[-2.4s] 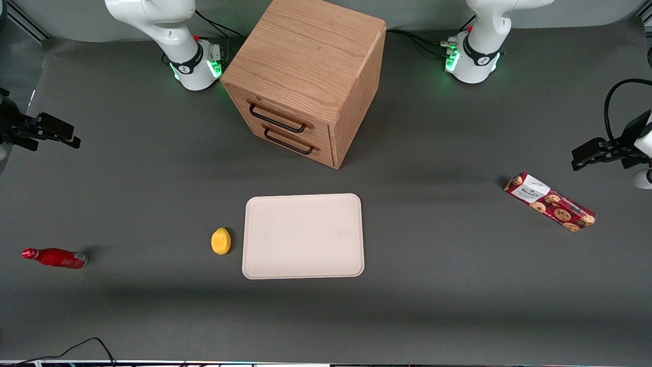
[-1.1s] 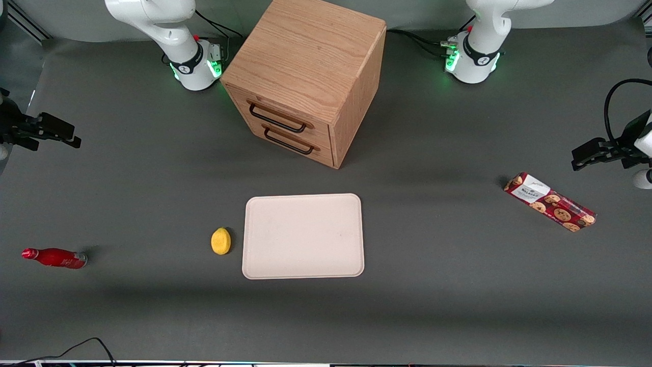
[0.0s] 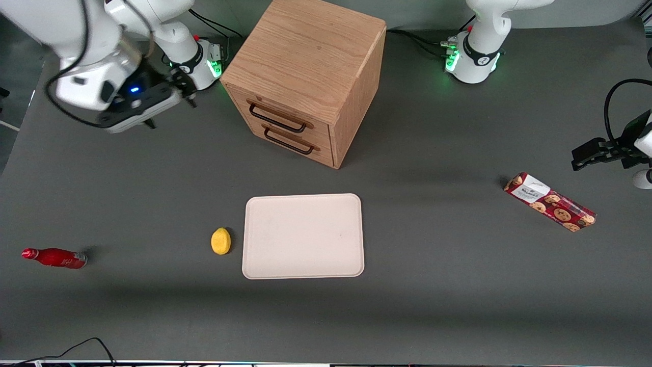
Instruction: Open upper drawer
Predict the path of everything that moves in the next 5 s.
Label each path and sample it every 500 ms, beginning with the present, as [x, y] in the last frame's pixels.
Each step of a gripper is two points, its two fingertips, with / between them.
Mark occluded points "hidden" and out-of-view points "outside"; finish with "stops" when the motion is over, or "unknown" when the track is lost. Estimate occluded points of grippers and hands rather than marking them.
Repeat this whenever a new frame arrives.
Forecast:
wooden upper drawer with black handle: [294, 82] [294, 82] [294, 82] [294, 82] [294, 82] [294, 82] [294, 82] [293, 85] [290, 91] [288, 97] [282, 108]
gripper: [155, 125]/[193, 106] [194, 112]/[227, 89] [224, 116]/[252, 91] [237, 131]/[262, 108] [251, 138]/[273, 115] [259, 142]/[280, 120] [259, 141]/[279, 119] [260, 144]/[279, 121] [262, 145]/[280, 122] [254, 161]/[273, 139] [248, 172]/[267, 150]

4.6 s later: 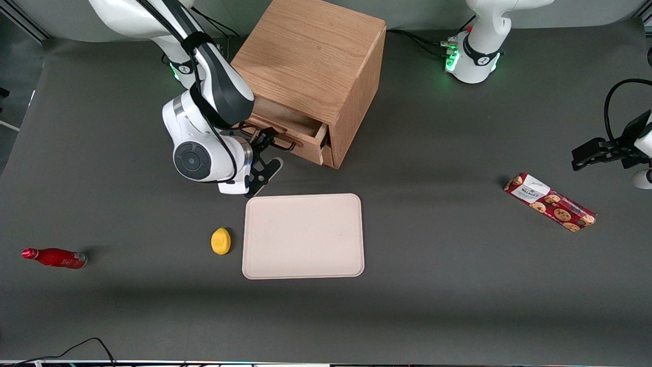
wooden upper drawer with black handle: [287, 98] [282, 109] [278, 118] [274, 126] [271, 133] [268, 138] [266, 143] [264, 147] stops
gripper: [253, 162]/[273, 140] [248, 173]/[267, 151] [239, 183]/[259, 161] [230, 190]/[250, 167] [224, 197]/[243, 173] [215, 208]/[234, 182] [211, 213]/[229, 187] [205, 217]/[223, 190] [200, 222]/[220, 194] [143, 197]/[174, 170] [88, 160]/[127, 150]

